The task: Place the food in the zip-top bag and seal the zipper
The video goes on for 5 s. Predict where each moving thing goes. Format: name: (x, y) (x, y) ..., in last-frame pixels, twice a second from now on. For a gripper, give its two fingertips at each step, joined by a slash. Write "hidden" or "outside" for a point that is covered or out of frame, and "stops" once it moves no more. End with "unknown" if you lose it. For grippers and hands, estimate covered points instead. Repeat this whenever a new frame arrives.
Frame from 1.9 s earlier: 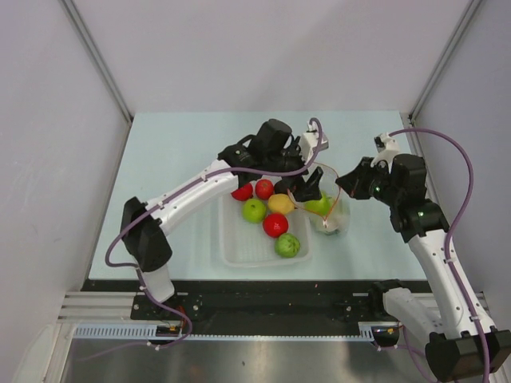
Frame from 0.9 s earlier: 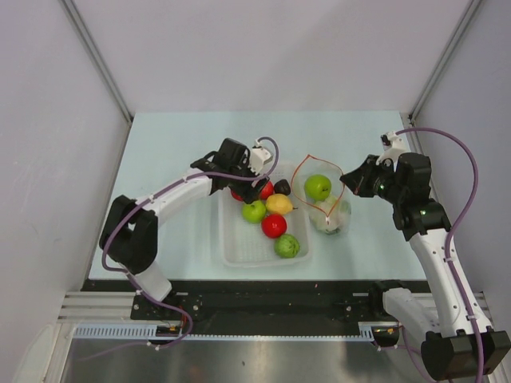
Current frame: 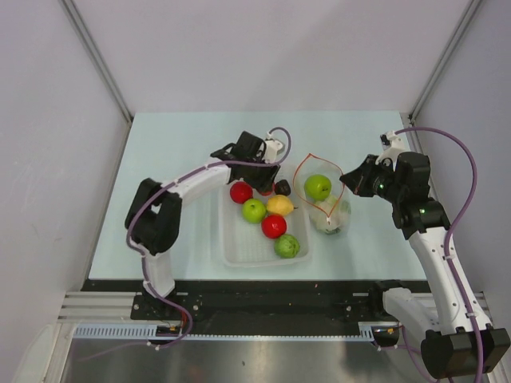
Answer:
small red apple: (265, 187) (315, 152) (319, 210) (319, 211) (319, 211) (319, 211) (319, 211) (321, 218) stops
dark purple fruit: (282, 188) (282, 188) (282, 188) (282, 188) (281, 190) (281, 188) (276, 142) (309, 202) stops
red tomato: (275, 225) (275, 225) (275, 225) (272, 226) (263, 229) (244, 247) stops
robot's left gripper: (261, 181)/(272, 189) (308, 148)/(318, 159) (274, 159)/(293, 173) (267, 176)/(285, 184) (269, 187)/(286, 195) (276, 186)/(286, 190) (270, 140)/(281, 148) (293, 174)/(308, 195) (248, 206)/(257, 230) (269, 218)/(274, 243) (280, 231)/(284, 254)

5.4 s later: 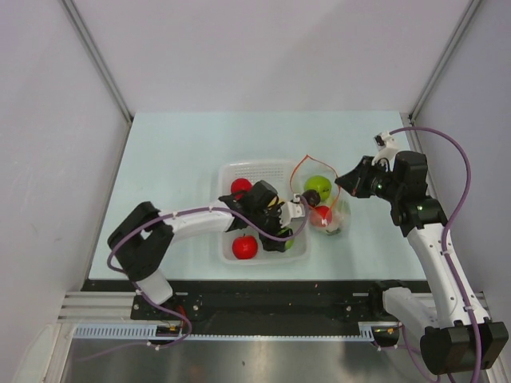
clear zip-top bag with red zipper: (321, 195) (322, 196) (324, 199) (324, 199) (324, 198) (327, 198) (332, 191) (333, 194) stops
small red apple: (321, 217) (321, 218) (321, 219) (320, 220) (321, 219) (326, 217) (333, 208) (338, 212) stops
dark purple fruit: (311, 199) (311, 199) (310, 201) hidden hidden hidden (318, 196) (321, 202) (321, 203) stops
bumpy green fruit: (282, 239) (294, 196) (320, 190) (331, 201) (331, 199) (335, 197) (340, 187) (341, 189) stops
robot's left gripper: (282, 232)/(285, 249) (292, 186)/(295, 210) (320, 181)/(323, 200) (310, 183)/(309, 213) (311, 207)/(304, 221) (326, 214)/(326, 214) (335, 195)/(335, 195) (341, 203)/(341, 203) (342, 204)/(342, 204) (341, 204)/(341, 204) (342, 193)/(342, 203)
robot's right gripper: (337, 180)/(337, 180) (336, 183)/(336, 183) (337, 185)/(337, 185) (339, 185)/(339, 185) (335, 185)/(335, 185) (339, 190)/(359, 178) (352, 222)/(374, 204) (352, 210)/(363, 199) (353, 207)/(358, 201) (352, 205)/(357, 199) (354, 203)/(354, 203)

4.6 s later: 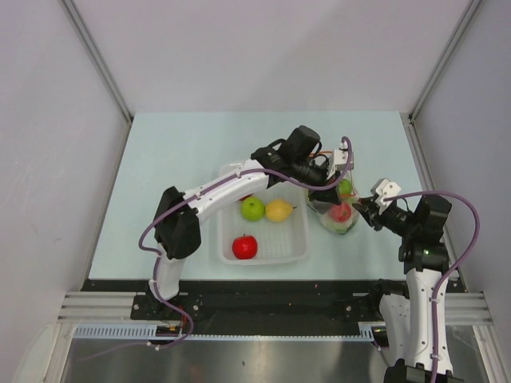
clear zip-top bag with red zipper: (334, 193) (333, 195) (334, 199) (333, 199) (333, 199) (332, 200) (332, 200) (333, 200) (334, 200) (336, 196) (345, 183)
green apple: (318, 190) (318, 193) (317, 194) (316, 195) (316, 195) (315, 195) (316, 195) (316, 195) (316, 192) (318, 186) (328, 172)
small red apple: (340, 211) (339, 214) (338, 216) (338, 216) (339, 216) (339, 216) (339, 216) (340, 215) (343, 213) (345, 208) (354, 195)
dark purple fruit: (321, 203) (319, 208) (319, 210) (319, 211) (319, 211) (319, 212) (319, 211) (321, 209) (323, 206) (325, 202) (334, 188)
bumpy green fruit: (341, 188) (342, 193) hidden hidden hidden hidden hidden (338, 194) (338, 192) (341, 187) (349, 174)
white cauliflower with green leaves: (339, 219) (338, 223) (338, 224) (337, 225) (337, 225) (336, 226) (337, 226) (338, 225) (339, 222) (340, 218) (347, 204)
robot's left gripper: (341, 203)/(341, 203) (341, 187)/(341, 202) (357, 190)/(350, 210) (356, 202)/(355, 206) (358, 195)/(351, 212) (358, 204)/(355, 210) (356, 202)/(355, 203) (348, 194)/(347, 195) (323, 170)/(323, 171) (302, 149)/(302, 150) (313, 130)/(313, 131)
robot's right gripper: (353, 203)/(356, 199) (353, 203)/(353, 203) (353, 207)/(353, 207) (353, 208)/(353, 208) (353, 208)/(353, 208) (353, 207)/(353, 207) (354, 207)/(354, 207) (356, 206)/(356, 206) (360, 204)/(360, 204) (365, 203)/(365, 203) (374, 191)/(374, 191)

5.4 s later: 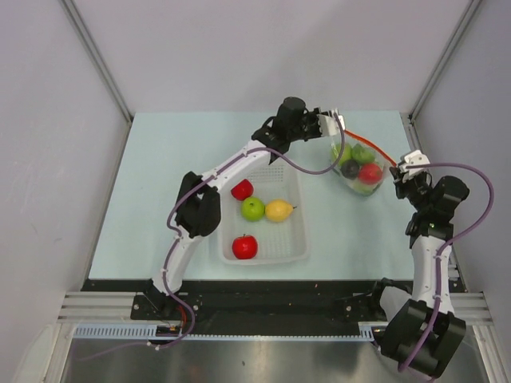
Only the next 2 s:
clear zip-top bag with red zipper: (360, 162) (354, 191) (353, 204) (353, 209) (353, 209)
green apple: (343, 153) (345, 182) (340, 191) (339, 195) (339, 195)
small red apple: (370, 174) (367, 204) (367, 218) stops
dark purple fruit: (350, 169) (348, 201) hidden hidden hidden
bumpy green fruit: (363, 154) (368, 184) (373, 197) stops
white cauliflower with green leaves: (363, 181) (356, 184) (357, 192) (360, 197) (360, 197)
robot's left gripper: (324, 119)/(324, 120) (315, 185)/(315, 188) (319, 193)/(315, 218) (274, 129)/(285, 150) (185, 143)/(205, 146)
robot's right gripper: (392, 167)/(392, 167) (370, 214)/(385, 200) (362, 217)/(388, 196) (347, 187)/(369, 172) (323, 175)/(343, 166)

